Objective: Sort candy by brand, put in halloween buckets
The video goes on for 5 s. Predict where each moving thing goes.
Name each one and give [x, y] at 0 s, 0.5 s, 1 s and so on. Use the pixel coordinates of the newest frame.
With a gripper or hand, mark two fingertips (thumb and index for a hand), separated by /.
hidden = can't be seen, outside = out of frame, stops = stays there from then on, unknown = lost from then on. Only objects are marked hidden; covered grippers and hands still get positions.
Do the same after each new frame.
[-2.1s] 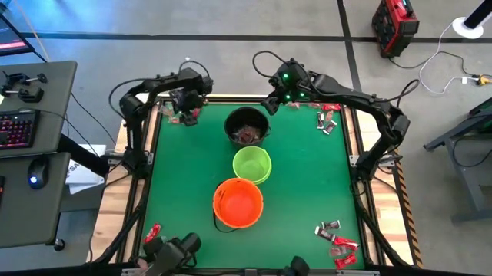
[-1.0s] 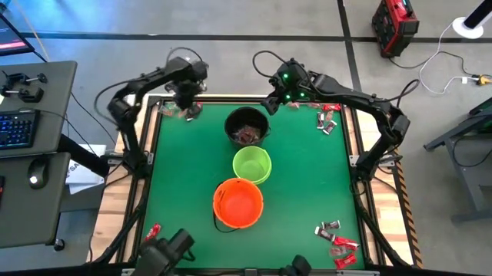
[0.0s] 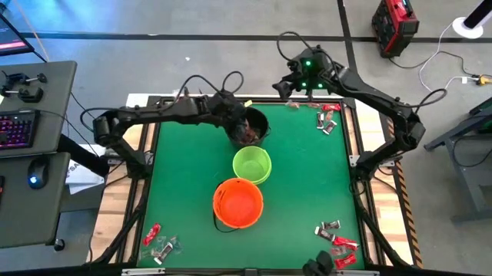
clear-wrapped pink candy: [338, 251] [338, 251] [338, 251] [338, 251] hidden hidden hidden hidden hidden [245, 116] [244, 126]
robot's left gripper: [245, 122]/[247, 125] [225, 112]/[232, 118] [209, 116]/[215, 121] [213, 129]/[216, 137] [215, 132]/[217, 140] [217, 133]/[219, 141] [216, 130]/[219, 137] [216, 129]/[219, 137] [215, 132]/[217, 141] [201, 139]/[203, 148] [199, 144]/[201, 154]
robot's right gripper: [273, 86]/[282, 80] [288, 97]/[298, 91] [304, 149]/[310, 139] [325, 220]/[336, 209] [335, 264]/[341, 249] [339, 259]/[342, 245] [340, 255]/[343, 245] [342, 247]/[343, 245] [275, 190]/[275, 189] [249, 120]/[250, 119] [246, 127]/[256, 119]

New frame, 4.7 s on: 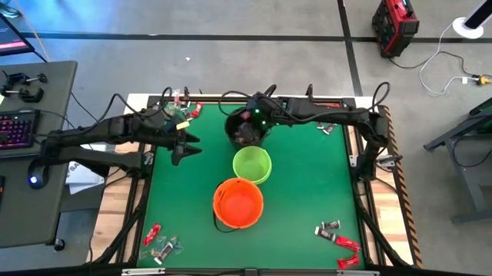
clear-wrapped pink candy: [245, 116] [243, 133] stops
clear-wrapped blue candy: [175, 245] [175, 245] hidden hidden hidden hidden hidden [209, 162] [236, 139] [249, 131] [249, 134]
robot's left gripper: [200, 141]/[201, 151] [197, 160]/[200, 169] [170, 222]/[173, 233] [174, 232]/[164, 241] [181, 238]/[171, 246] [180, 237]/[172, 244] [179, 236]/[176, 239] [194, 184]/[194, 184] [236, 124]/[236, 124] [247, 120]/[250, 126] [228, 132]/[234, 141]
robot's right gripper: [244, 125]/[250, 120] [257, 132]/[266, 121] [296, 135]/[306, 123] [311, 146]/[322, 138] [309, 147]/[320, 138] [309, 147]/[320, 138] [309, 147]/[320, 138] [305, 145]/[316, 137] [300, 140]/[311, 133] [299, 137]/[311, 131] [300, 133]/[311, 130]

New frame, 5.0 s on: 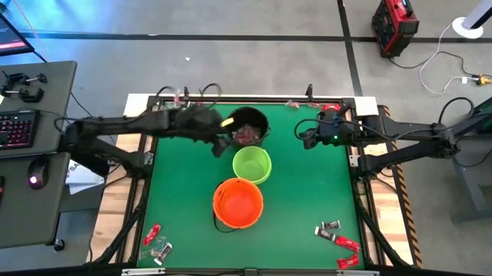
clear-wrapped reddish candy: [293, 104] [293, 104] hidden [293, 104] [293, 104] hidden hidden [250, 107] [248, 132] stops
robot's left gripper: [228, 132]/[234, 141] [217, 135]/[224, 140] [211, 96]/[217, 100] [205, 86]/[211, 89] [205, 86]/[211, 89] [205, 86]/[211, 89] [205, 86]/[211, 88] [203, 85]/[210, 87] [203, 85]/[210, 87] [182, 90]/[192, 94] [173, 90]/[184, 92]
robot's right gripper: [300, 133]/[311, 130] [289, 115]/[301, 114] [289, 108]/[301, 108] [286, 101]/[298, 101] [288, 107]/[298, 100] [287, 111]/[292, 105] [292, 101]/[293, 100] [256, 107]/[256, 106] [249, 127]/[252, 120] [259, 93]/[264, 85] [263, 99]/[268, 91]

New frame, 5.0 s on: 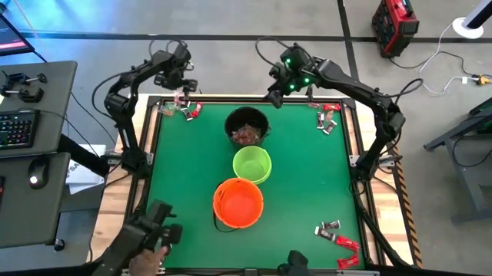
clear-wrapped pink candy: [177, 98] [177, 98] [177, 98] [177, 98] [177, 98] [178, 99] hidden hidden [246, 130] stops
hand on the left: [167, 248]/[151, 242] [169, 239]/[153, 236] [173, 238]/[157, 236] [175, 238]/[161, 236] [175, 240]/[161, 238] [173, 244]/[162, 240] [164, 239]/[154, 236] outside outside outside outside
robot's left gripper: [173, 90]/[184, 92] [172, 85]/[183, 85] [172, 89]/[182, 87] [173, 94]/[183, 92] [172, 94]/[182, 92] [176, 97]/[181, 96] [176, 77]/[177, 77] [230, 99]/[230, 99] [243, 114]/[247, 119] [221, 132]/[224, 143] [179, 181]/[182, 191]
robot's right gripper: [263, 99]/[268, 91] [264, 102]/[269, 94] [264, 102]/[268, 93] [264, 102]/[268, 93] [264, 102]/[268, 93] [266, 104]/[270, 96] [266, 104]/[270, 95] [278, 79]/[285, 71] [278, 80]/[285, 71] [276, 88]/[282, 81] [270, 108]/[278, 100]

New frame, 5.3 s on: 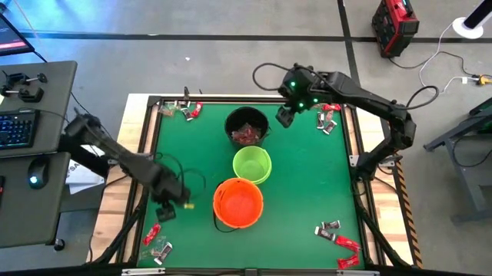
clear-wrapped blue candy: [160, 245] hidden hidden hidden hidden hidden [236, 120] [245, 126] [247, 132] stops
robot's left gripper: [162, 203]/[165, 214] [152, 236]/[159, 248] [152, 243]/[161, 252] [158, 243]/[164, 250] [162, 243]/[162, 243] [209, 176]/[209, 176] [237, 114]/[237, 114] [241, 121]/[244, 126] [229, 117]/[233, 126] [219, 110]/[223, 118] [219, 101]/[224, 109]
robot's right gripper: [277, 117]/[284, 107] [277, 124]/[283, 113] [277, 126]/[283, 115] [275, 126]/[281, 114] [275, 125]/[281, 114] [273, 126]/[279, 115] [266, 132]/[272, 122] [265, 132]/[273, 123] [287, 155]/[293, 144] [304, 160]/[313, 150] [319, 119]/[331, 122]

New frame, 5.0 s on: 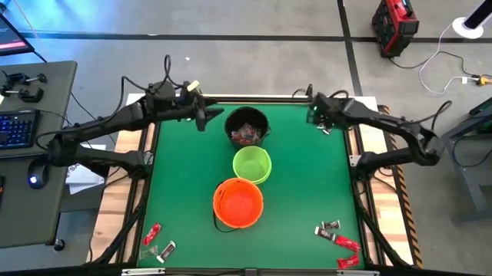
clear-wrapped reddish candy: hidden hidden hidden hidden hidden hidden hidden hidden [289, 106] [255, 115] [248, 129]
robot's left gripper: [219, 101]/[224, 109] [214, 90]/[220, 95] [213, 88]/[219, 93] [214, 90]/[220, 96] [214, 90]/[220, 96] [214, 90]/[220, 97] [213, 93]/[219, 99] [212, 90]/[218, 98] [199, 71]/[208, 77] [196, 69]/[204, 73] [196, 70]/[205, 74]
robot's right gripper: [319, 119]/[331, 122] [322, 116]/[333, 120] [325, 114]/[333, 118] [325, 115]/[331, 120] [326, 116]/[332, 121] [326, 119]/[332, 124] [327, 120]/[331, 123] [329, 118]/[329, 118] [283, 95]/[283, 95] [256, 121]/[256, 121] [248, 126]/[253, 121]

